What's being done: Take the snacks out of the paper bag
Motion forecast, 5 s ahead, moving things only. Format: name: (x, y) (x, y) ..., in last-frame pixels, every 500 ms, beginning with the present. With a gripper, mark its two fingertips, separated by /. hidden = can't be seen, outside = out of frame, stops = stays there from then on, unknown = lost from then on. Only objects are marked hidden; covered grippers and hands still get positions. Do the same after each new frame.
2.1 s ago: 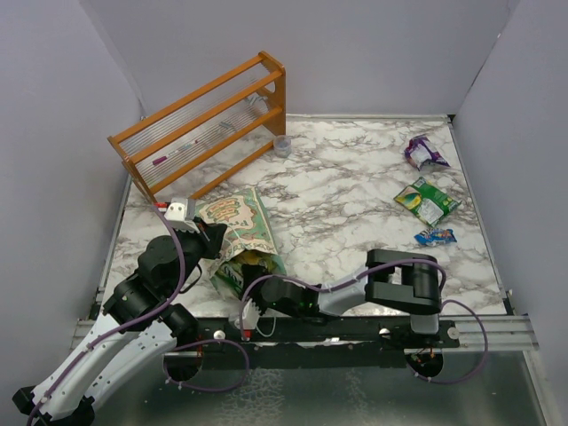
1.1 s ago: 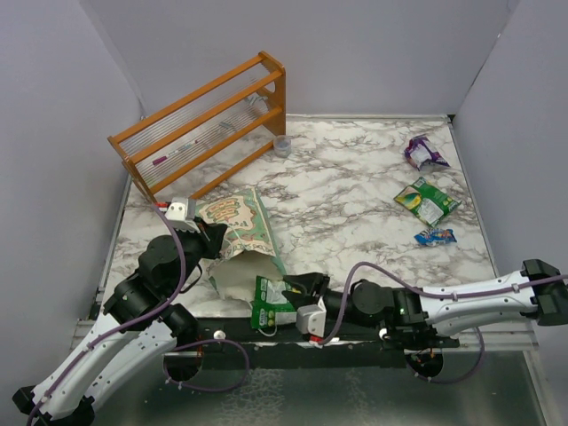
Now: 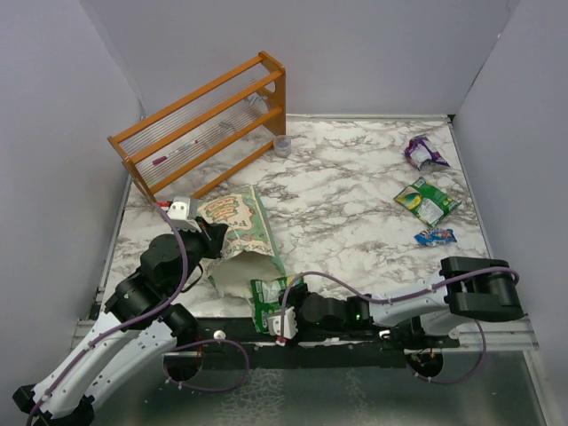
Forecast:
small green snack packet: (276, 302) (278, 295) (283, 286) (299, 259) (330, 203) (358, 166) (368, 158) stops
robot's right gripper: (283, 316)/(280, 292) (279, 301)/(279, 293) (285, 293)/(286, 286) (298, 271)/(300, 264) (331, 207)/(335, 203) (366, 165)/(370, 163) (365, 158)/(371, 155) (362, 171)/(388, 164) (314, 233)/(332, 211) (278, 300)/(281, 262) (251, 330)/(249, 291)

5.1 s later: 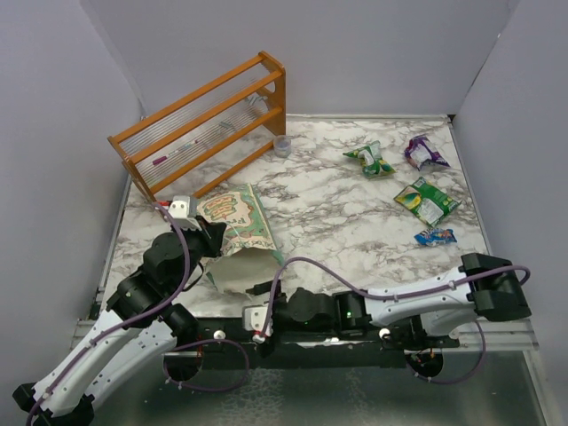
printed paper bag: (240, 240) (240, 239) (240, 239) (240, 238) (242, 232) (240, 226) (237, 221) (232, 219) (231, 219) stops
robot's left gripper: (224, 222)/(224, 222) (223, 222)/(223, 222) (223, 223)/(223, 223) (224, 223)/(224, 223) (225, 224)/(225, 224) (230, 225)/(230, 225) (232, 225)/(232, 225) (232, 225)/(232, 225) (234, 226)/(234, 226) (240, 232)/(240, 232) (248, 234)/(248, 234)
robot's right gripper: (247, 329)/(246, 291) (247, 312)/(250, 279) (239, 273)/(249, 243) (234, 269)/(249, 240) (238, 262)/(250, 233) (220, 248)/(238, 226) (210, 233)/(224, 219) (221, 225)/(221, 225) (227, 234)/(240, 221) (208, 233)/(223, 216) (205, 215)/(213, 209)

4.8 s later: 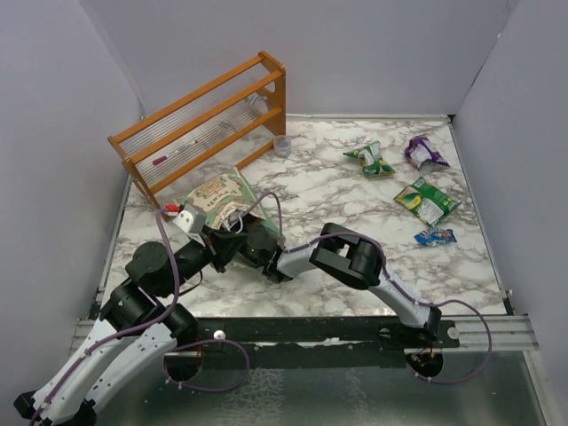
printed paper bag: (229, 217) (227, 218) (227, 220) (224, 217) (215, 209) (211, 208) (215, 217) (220, 219) (219, 220) stops
robot's left gripper: (248, 234)/(248, 234) (241, 231)/(241, 231) (230, 228)/(230, 228) (233, 228)/(233, 228) (240, 224)/(240, 224) (228, 224)/(228, 224) (236, 231)/(236, 231) (246, 242)/(246, 242) (242, 245)/(242, 245) (237, 245)/(237, 245) (236, 246)/(236, 246)
robot's right gripper: (203, 221)/(218, 207) (217, 220)/(217, 219) (235, 231)/(235, 231) (221, 231)/(233, 218) (188, 211)/(205, 195) (188, 213)/(191, 209) (236, 229)/(236, 229) (248, 279)/(253, 247) (243, 267)/(246, 237) (233, 241)/(230, 223) (236, 218)/(235, 208)

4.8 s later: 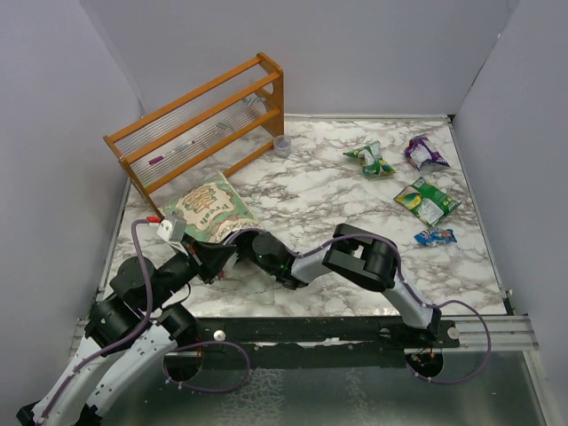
printed paper bag: (217, 223) (221, 227) (225, 233) (225, 231) (226, 235) (226, 240) stops
purple and pink snack packet: hidden hidden (233, 259) hidden (230, 251) (256, 281) (301, 248) (346, 199) (370, 190) (378, 194) (375, 196)
robot's left gripper: (237, 246)/(237, 246) (235, 246)/(235, 246) (237, 245)/(237, 245) (239, 244)/(239, 244) (235, 235)/(235, 235) (227, 239)/(227, 239) stops
robot's right gripper: (235, 224)/(233, 208) (238, 217)/(238, 216) (247, 248)/(247, 247) (246, 249)/(246, 249) (243, 248)/(243, 248) (272, 292)/(272, 291) (317, 247)/(318, 247) (351, 201)/(352, 200) (375, 193)/(375, 193) (362, 192)/(391, 190) (334, 218)/(355, 204)

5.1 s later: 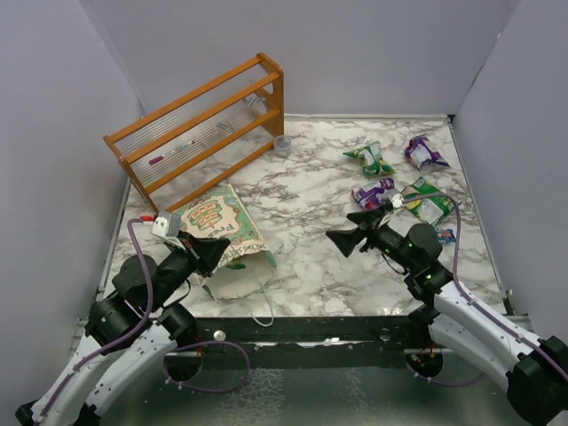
yellow and green snack packet: (230, 252) (230, 252) (230, 252) (230, 252) hidden hidden hidden (230, 260) (238, 272) (248, 283) (276, 282)
robot's right gripper: (329, 229)/(347, 214) (279, 292)/(291, 262) (240, 314)/(246, 281) (231, 283)/(234, 267) (221, 273)/(224, 256) (223, 266)/(224, 255) (222, 262)/(222, 260) (229, 266)/(229, 265) (249, 279)/(249, 279) (266, 288)/(266, 287) (299, 289)/(299, 288)

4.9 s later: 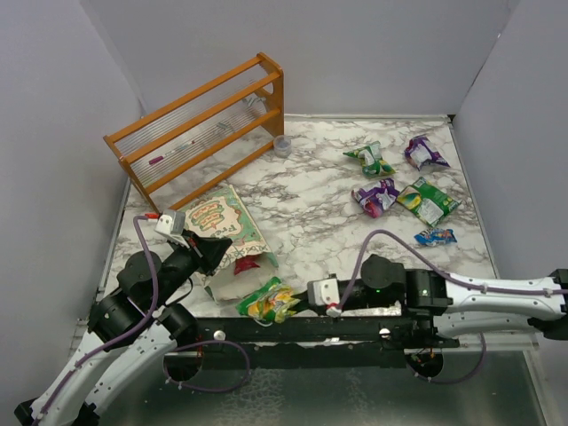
yellow and green snack packet: (268, 302) (308, 202) hidden hidden hidden (399, 234) stops
robot's right gripper: (290, 300)/(290, 299) (320, 216)/(320, 216) (379, 202)/(380, 203) (394, 225)/(395, 225) (388, 223)/(407, 234) (341, 209)/(357, 208) (273, 290)/(282, 270) (245, 309)/(245, 284) (241, 275)/(245, 254) (243, 269)/(247, 250) (247, 265)/(248, 257)

